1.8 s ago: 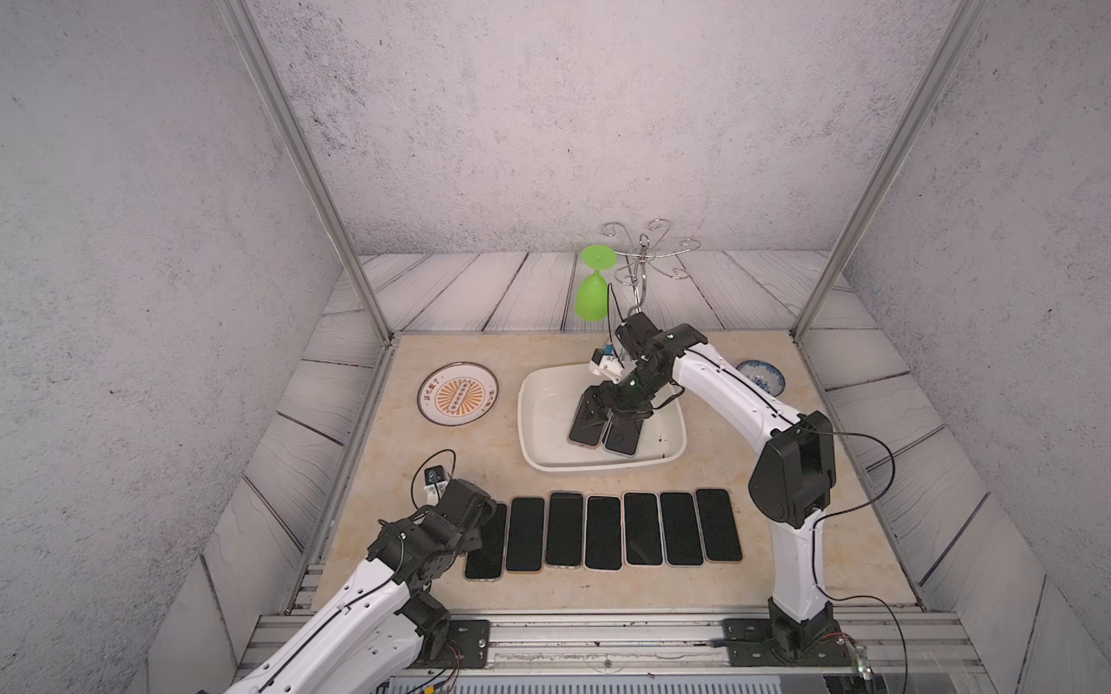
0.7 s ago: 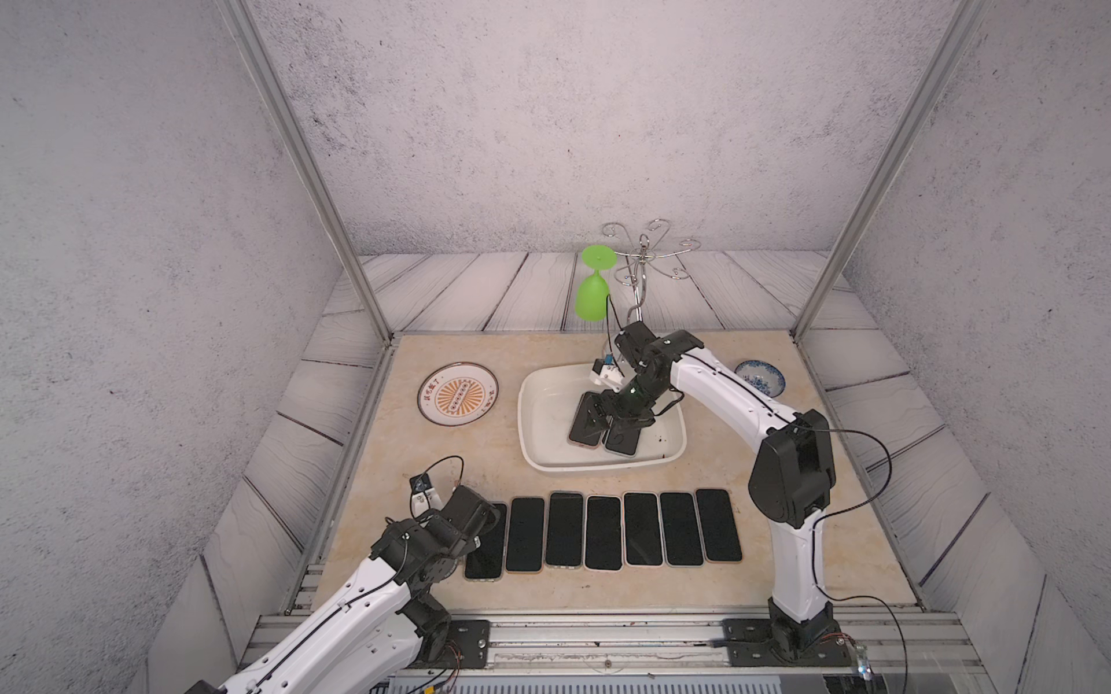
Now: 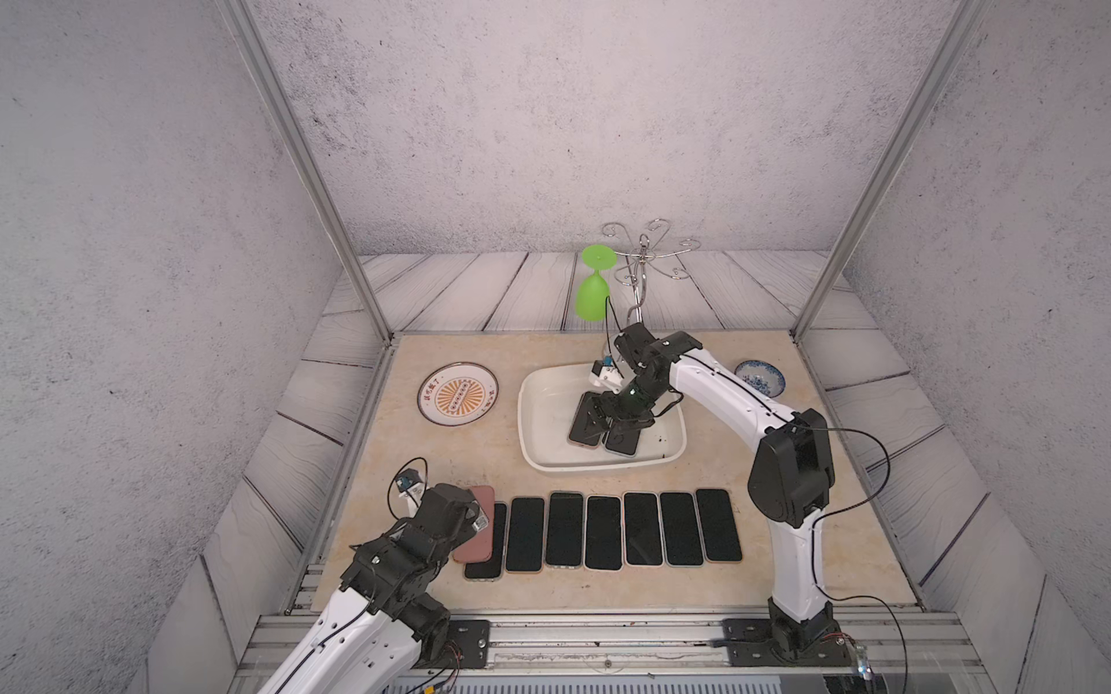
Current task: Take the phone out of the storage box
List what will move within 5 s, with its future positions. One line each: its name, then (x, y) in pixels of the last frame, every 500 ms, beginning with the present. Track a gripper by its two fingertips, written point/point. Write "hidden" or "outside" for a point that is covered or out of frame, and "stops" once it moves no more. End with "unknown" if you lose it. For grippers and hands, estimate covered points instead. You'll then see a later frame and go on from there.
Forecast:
pink-backed phone: (474, 524) (474, 525) (474, 526) (472, 526) (470, 525) (470, 524) (468, 527) (460, 530) (449, 541) stops
robot's left gripper: (430, 530)/(473, 503) (463, 540)/(507, 521) (452, 535)/(498, 516) (452, 541)/(498, 525) (456, 539)/(499, 523) (461, 530)/(486, 521) (459, 526)/(463, 524) (438, 545)/(470, 524) (426, 554)/(469, 523) (406, 559)/(439, 523) (423, 541)/(452, 510)

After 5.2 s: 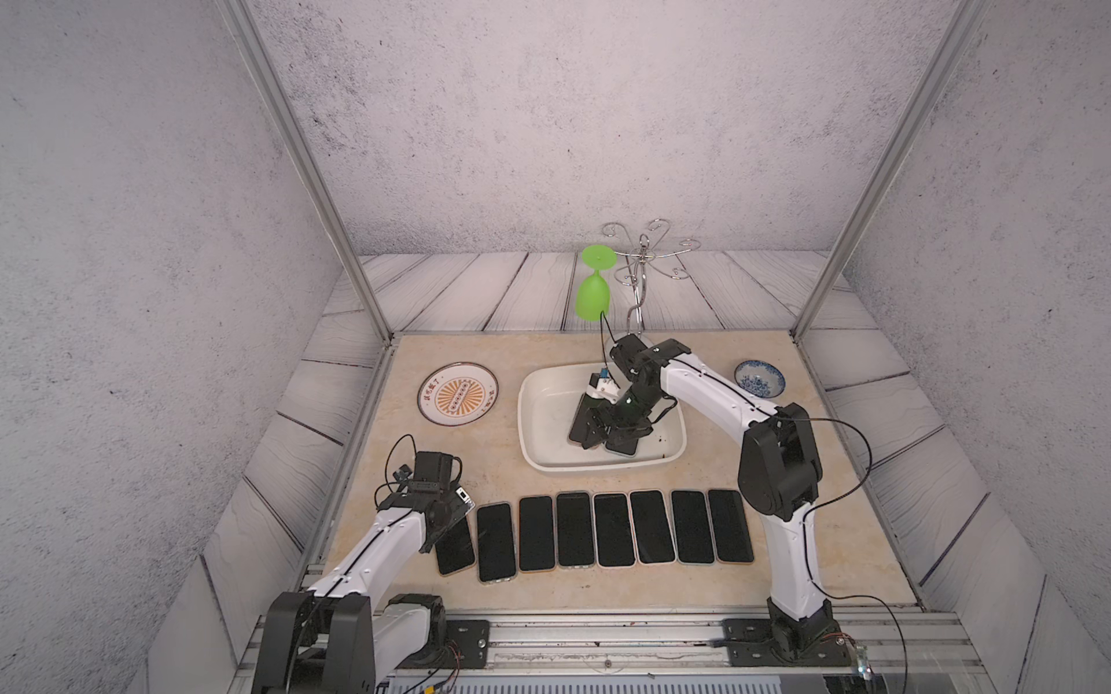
black phone: (590, 418) (590, 418) (590, 418) (590, 418) (590, 418) (588, 413) (586, 405) (582, 389) (587, 392) (588, 394) (651, 404)
robot's left gripper: (430, 531)/(461, 504) (441, 520)/(476, 493) (454, 487)/(494, 465) (568, 398)/(608, 403) (573, 408)/(610, 417) (574, 419)/(606, 427) (573, 399)/(603, 407) (570, 397)/(600, 391) (580, 403)/(608, 394) (580, 404)/(608, 393) (561, 384)/(591, 366)
robot's right gripper: (584, 447)/(616, 443) (591, 454)/(625, 450) (640, 417)/(678, 425) (663, 401)/(701, 414) (662, 403)/(699, 416) (660, 408)/(697, 420) (658, 411)/(694, 423) (621, 413)/(641, 428) (597, 407)/(613, 417) (594, 410)/(596, 411) (653, 424)/(656, 426)

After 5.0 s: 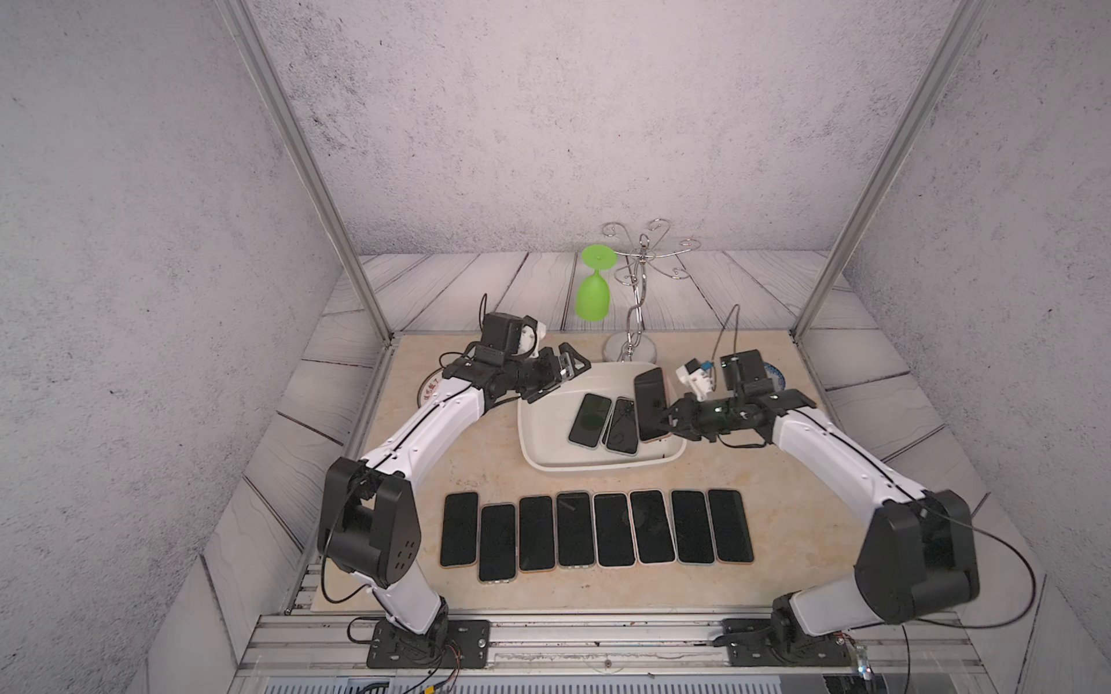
black phone: (651, 404) (693, 443) (693, 450) (696, 452) stops
robot's left gripper: (561, 384)/(591, 366) (551, 400)/(582, 384) (548, 402)/(579, 387) (549, 408)/(579, 393) (550, 413)/(582, 398) (570, 403)/(608, 403) (566, 425)/(603, 434) (570, 431)/(606, 441) (575, 427)/(606, 436) (569, 419)/(604, 431) (543, 419)/(575, 423)
robot's right gripper: (653, 424)/(656, 426) (705, 467)/(709, 469) (691, 466)/(695, 468) (696, 471)/(709, 477) (701, 462)/(729, 475) (705, 416)/(735, 430) (701, 418)/(730, 432) stops

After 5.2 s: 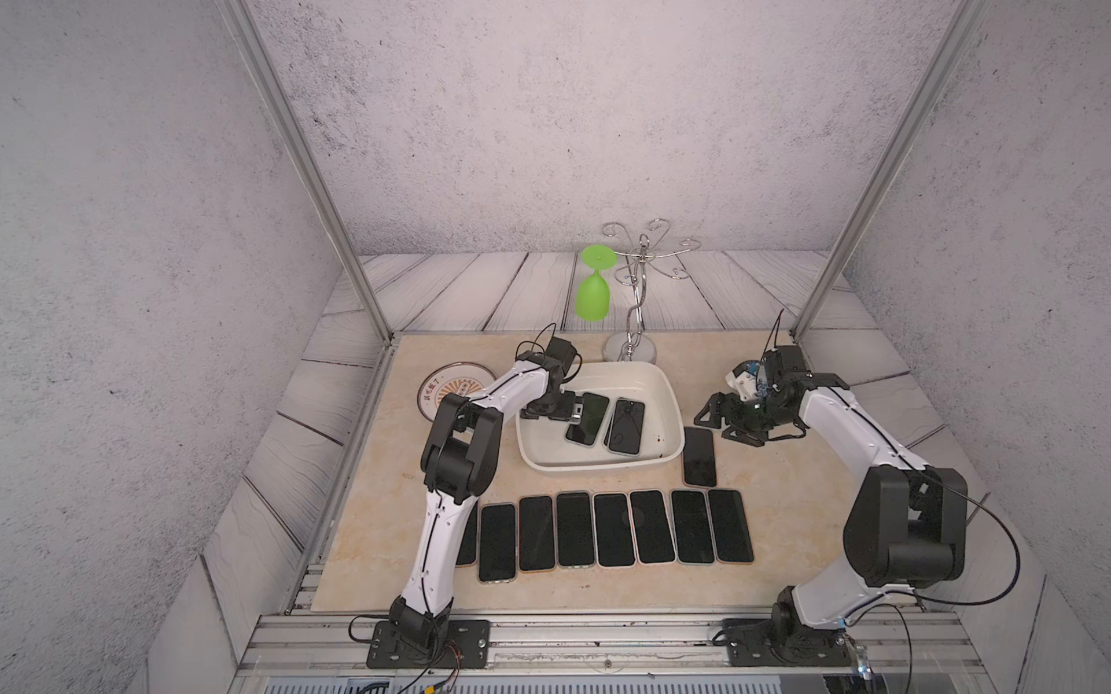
black phone: (587, 418) (587, 418) (583, 418) (585, 418) (589, 382) (591, 381) (595, 386) (602, 394) (733, 437) (726, 451) (730, 452)
robot's left gripper: (539, 417)/(575, 422) (568, 407)/(605, 413) (568, 421)/(604, 430) (570, 420)/(598, 429) (574, 395)/(604, 398) (584, 391)/(613, 389) (579, 392)/(608, 387) (576, 390)/(609, 377) (568, 382)/(598, 368) (567, 385)/(597, 373) (567, 393)/(597, 382)
robot's right gripper: (695, 422)/(724, 436) (692, 421)/(726, 437) (692, 421)/(726, 437) (690, 421)/(722, 437) (654, 400)/(677, 414) (602, 401)/(621, 406) (595, 401)/(601, 403) (609, 415)/(611, 416) (731, 459)/(737, 460) (731, 468)/(736, 469) (725, 469)/(738, 473)

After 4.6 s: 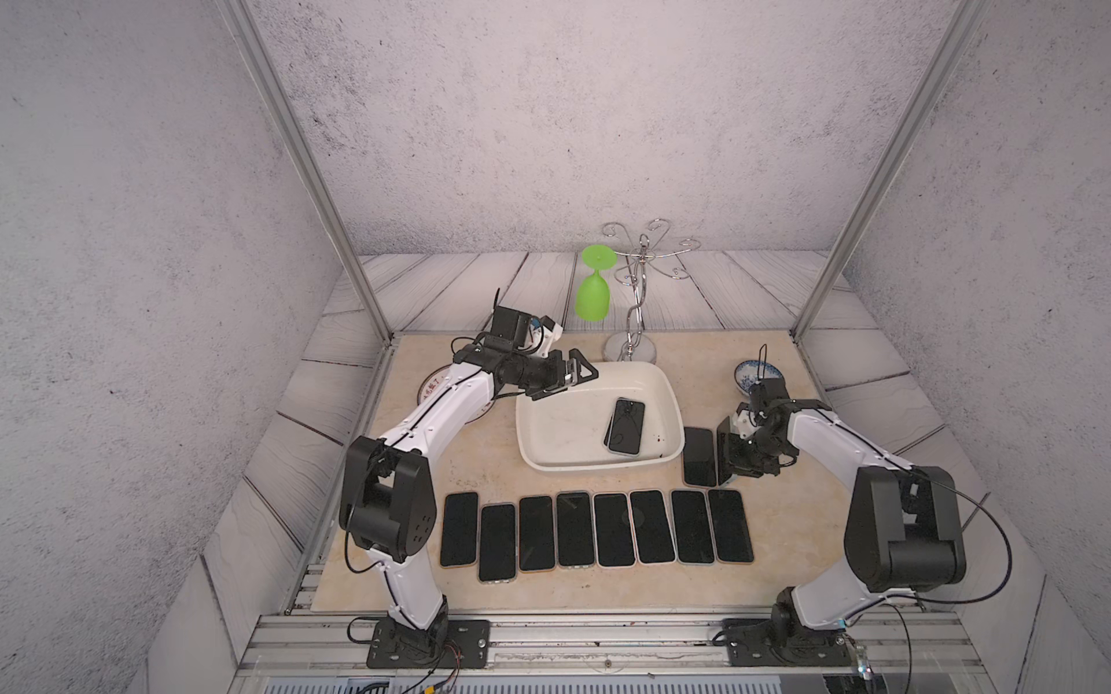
robot's left gripper: (567, 386)/(597, 374) (567, 394)/(597, 382) (565, 398)/(596, 387) (559, 399)/(589, 388) (555, 404)/(586, 392) (551, 401)/(582, 389) (549, 402)/(580, 391) (548, 401)/(580, 391) (573, 395)/(608, 391) (611, 412)/(647, 420) (607, 418)/(644, 427)
robot's right gripper: (727, 471)/(733, 472) (726, 472)/(744, 477) (737, 461)/(764, 470) (763, 456)/(765, 457) (749, 449)/(750, 450) (738, 446)/(740, 447) (745, 459)/(746, 460) (743, 470)/(744, 471) (740, 449)/(763, 458) (718, 402)/(748, 411) (712, 402)/(741, 411)

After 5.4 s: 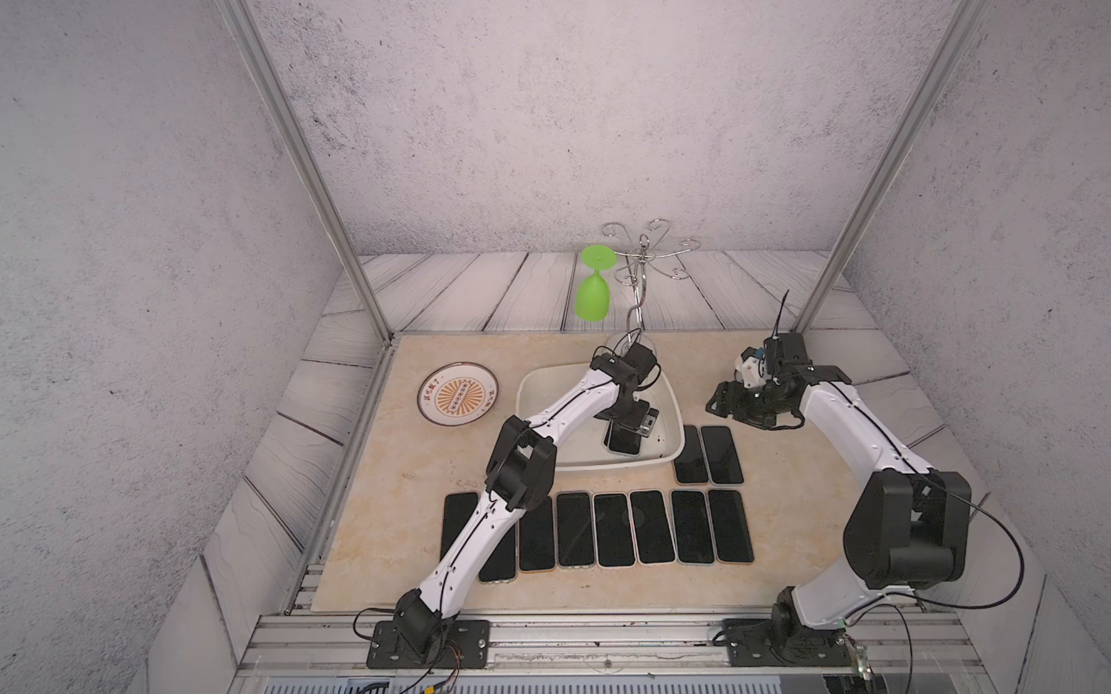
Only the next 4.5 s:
black phone: (627, 427) (618, 414) (607, 399) (596, 383) (598, 394) (599, 403) (599, 403) (600, 405) (638, 400) (688, 391)
robot's left gripper: (611, 418)/(646, 432) (610, 419)/(645, 435) (608, 416)/(638, 430) (584, 377)/(617, 382) (586, 404)/(618, 405) (588, 403)/(619, 403) (589, 403)/(619, 403) (589, 403)/(620, 403) (586, 399)/(621, 397) (542, 383)/(578, 378)
robot's right gripper: (708, 408)/(735, 417) (706, 410)/(734, 418) (703, 410)/(730, 419) (664, 397)/(679, 407) (637, 352)/(649, 361) (614, 370)/(627, 381) (615, 355)/(629, 365) (602, 374)/(613, 382) (615, 391)/(618, 393) (708, 364)/(713, 366)

